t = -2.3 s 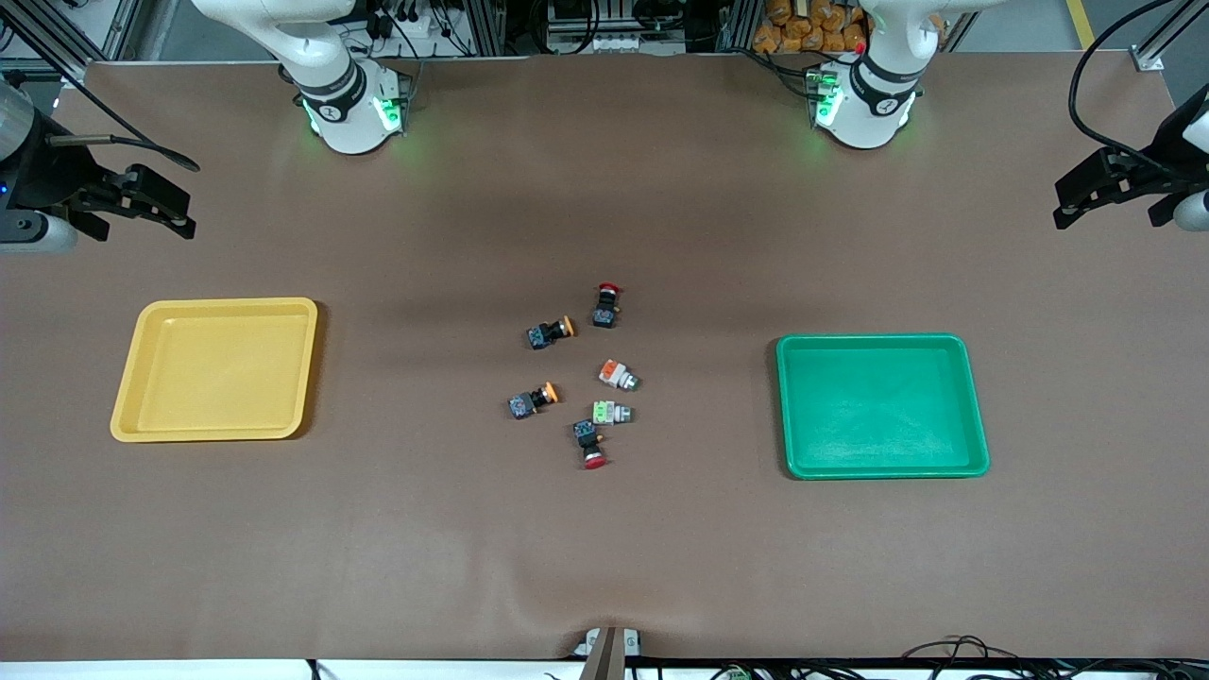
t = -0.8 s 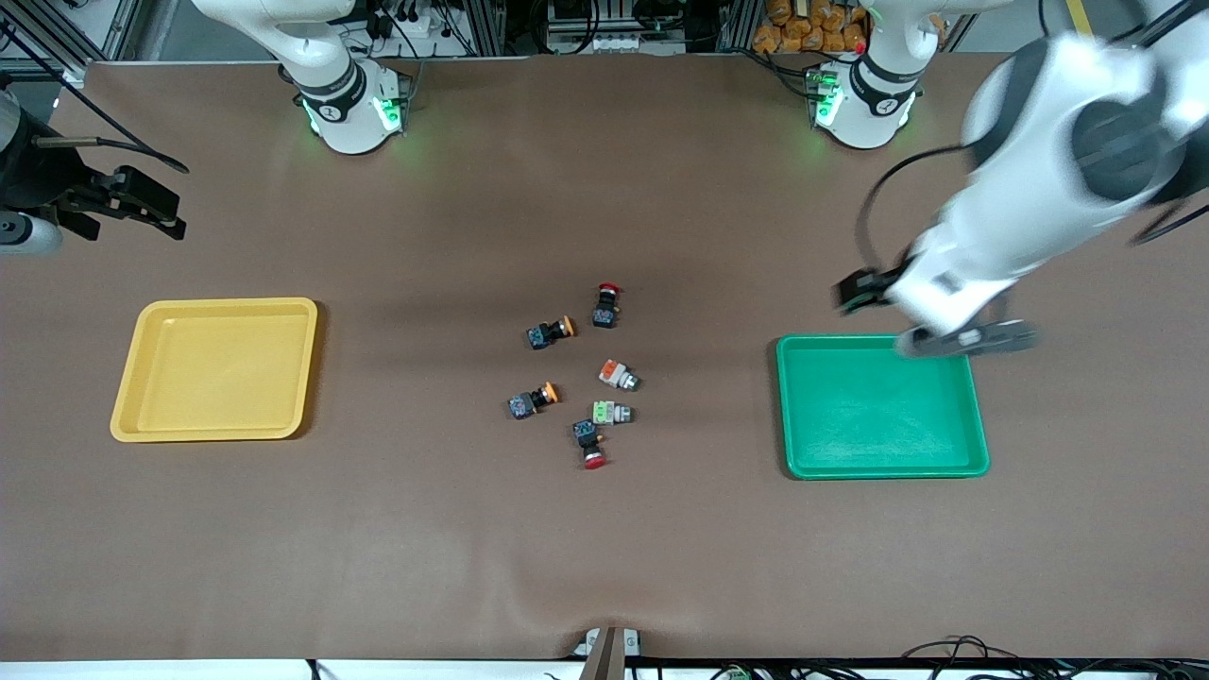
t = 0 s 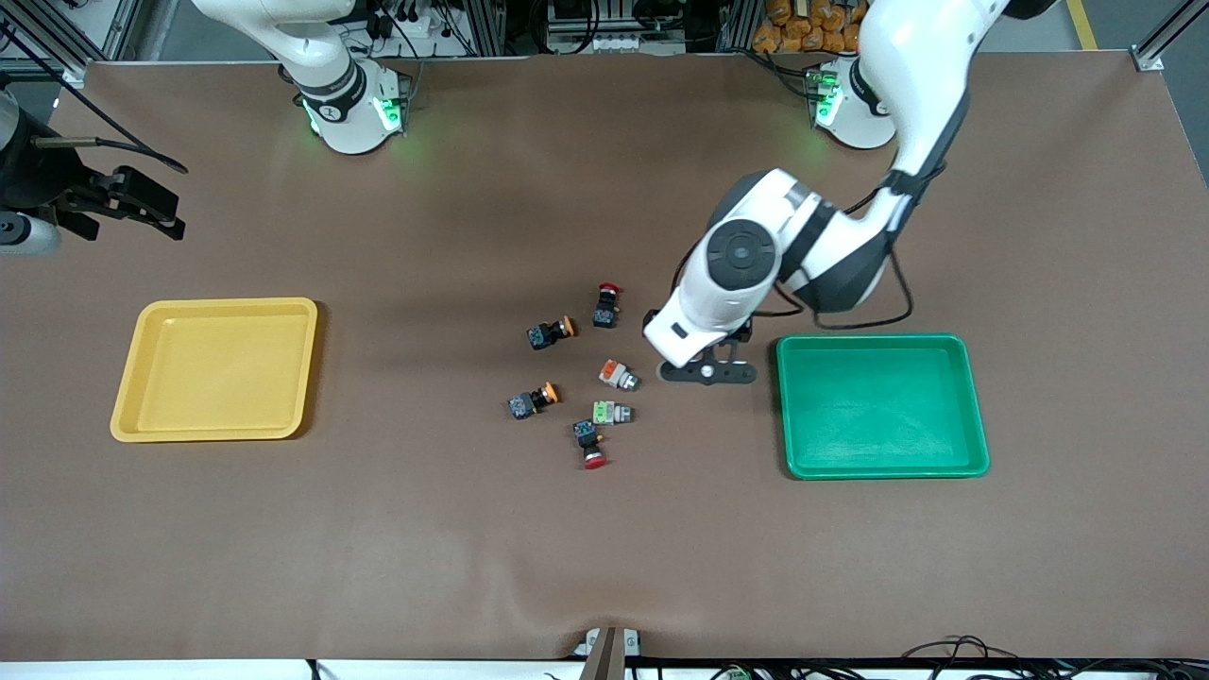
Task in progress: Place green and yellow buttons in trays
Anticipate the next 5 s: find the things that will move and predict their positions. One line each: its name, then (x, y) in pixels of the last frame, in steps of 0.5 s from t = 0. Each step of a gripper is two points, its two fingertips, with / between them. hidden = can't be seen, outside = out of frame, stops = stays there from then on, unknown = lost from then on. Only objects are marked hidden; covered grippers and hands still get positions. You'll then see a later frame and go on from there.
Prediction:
white button with orange block: (618, 376) (618, 376) (618, 376) (618, 376) (618, 376) hidden hidden hidden (886, 419) stops
robot's left gripper: (661, 339)/(717, 341) (620, 348)/(670, 361) (603, 352)/(649, 372) (599, 359)/(642, 381) (595, 357)/(638, 379) (596, 361)/(631, 382) (597, 372)/(627, 389) (692, 377)/(729, 390) (848, 408)/(887, 413) (866, 413)/(921, 417) (858, 412)/(915, 416)
robot's right gripper: (102, 234)/(181, 233) (101, 234)/(180, 233) (99, 234)/(178, 234) (98, 235)/(177, 235) (130, 256)/(203, 256) (139, 283)/(205, 289) (200, 315)/(258, 333) (325, 324)/(374, 357) (424, 332)/(460, 372) (472, 346)/(499, 388) (514, 320)/(536, 363)

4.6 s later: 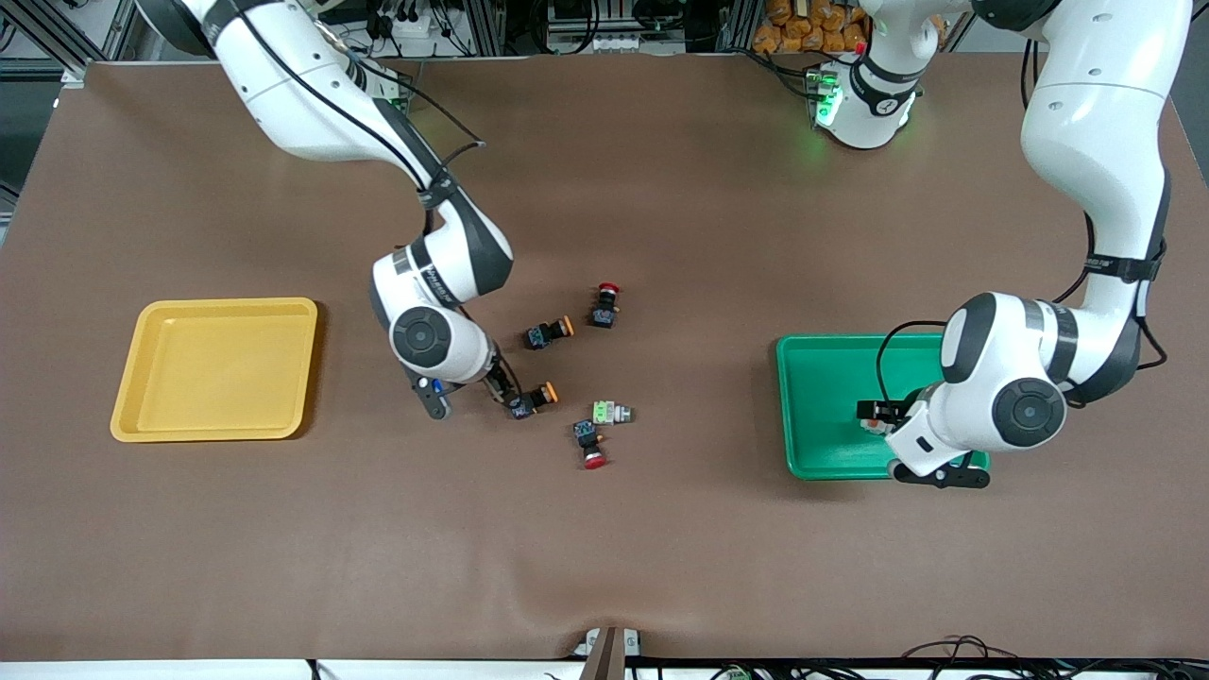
black button with yellow cap: (550, 332) (550, 332) (550, 332) (551, 329) (486, 327) (381, 331) hidden (227, 349) hidden hidden hidden
robot's left gripper: (869, 414)/(925, 417) (849, 411)/(906, 414) (804, 401)/(859, 399) (747, 400)/(800, 395) (679, 382)/(730, 377) (617, 372)/(668, 372) (591, 394)/(641, 401) (591, 400)/(640, 408) (588, 403)/(637, 412) (587, 402)/(635, 411) (591, 406)/(625, 412)
robot's right gripper: (485, 343)/(510, 384) (520, 315)/(542, 357) (523, 317)/(541, 350) (532, 323)/(543, 342) (473, 325)/(489, 341) (373, 341)/(395, 348) (274, 358)/(296, 356) (207, 362)/(232, 351) (211, 369)/(253, 355) (268, 351)/(315, 352) (329, 339)/(377, 350)

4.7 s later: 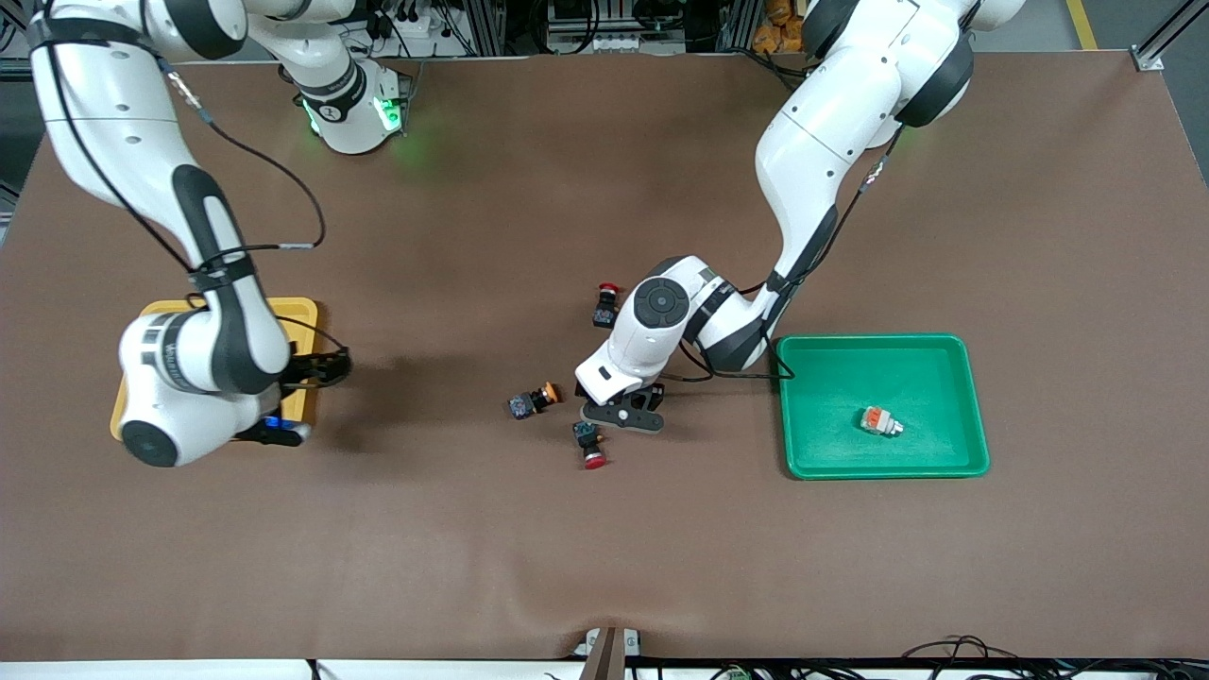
black button with yellow cap: (533, 400) (533, 400) (533, 400) (533, 400) (530, 398) (527, 396) (500, 390) (393, 373) (306, 369) (295, 376) (283, 384)
robot's left gripper: (588, 403)/(630, 411) (591, 410)/(625, 416) (620, 413)/(655, 418) (739, 407)/(776, 412) (836, 390)/(873, 393) (840, 379)/(875, 381) (836, 376)/(870, 377) (833, 377)/(874, 378) (845, 383)/(898, 384) (886, 365)/(950, 365) (935, 353)/(1011, 349)
robot's right gripper: (297, 346)/(345, 351) (346, 339)/(393, 354) (406, 351)/(445, 382) (479, 374)/(509, 414) (505, 387)/(529, 429) (520, 387)/(541, 421) (497, 383)/(511, 400) (386, 370)/(405, 382) (286, 369)/(306, 375) (253, 373)/(290, 379) (261, 391)/(310, 393)

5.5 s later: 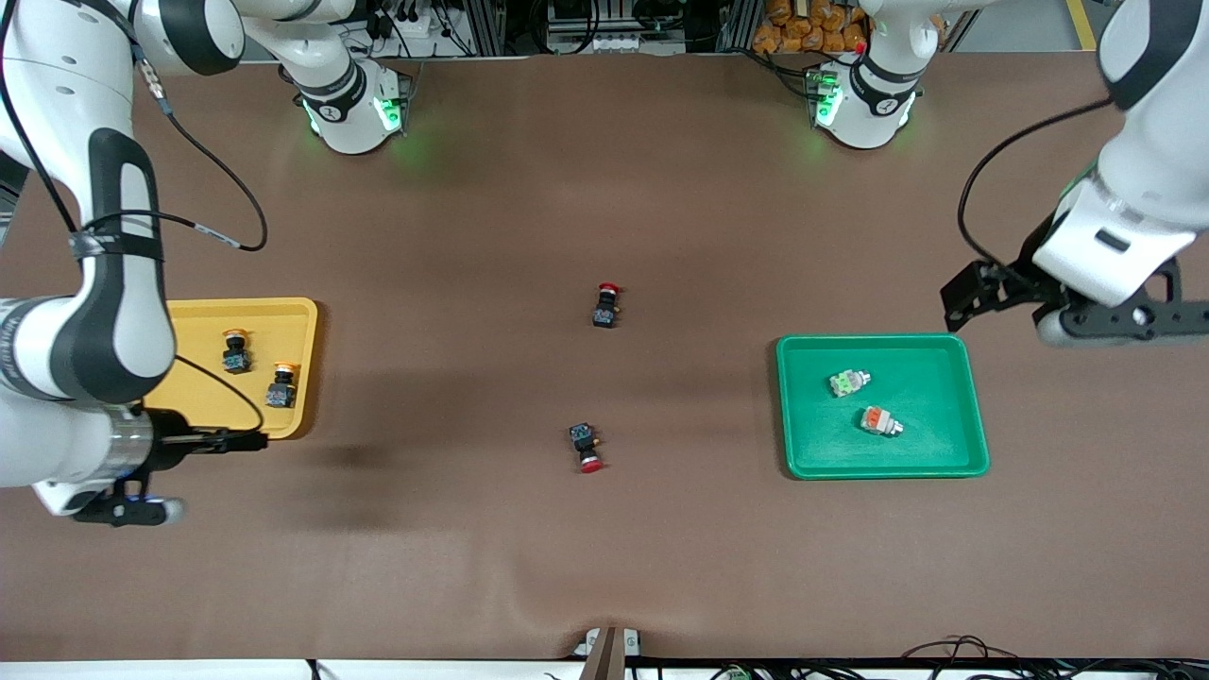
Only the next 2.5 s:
robot's left gripper: (952, 329)/(1032, 326) (996, 273)/(1083, 268) (1008, 244)/(1093, 237) (1025, 216)/(1107, 210) (1029, 218)/(1113, 217) (1029, 224)/(1114, 222)
robot's right gripper: (210, 440)/(265, 441) (99, 404)/(168, 403) (64, 245)/(138, 245) (94, 227)/(171, 235) (90, 204)/(165, 208) (89, 212)/(165, 215)

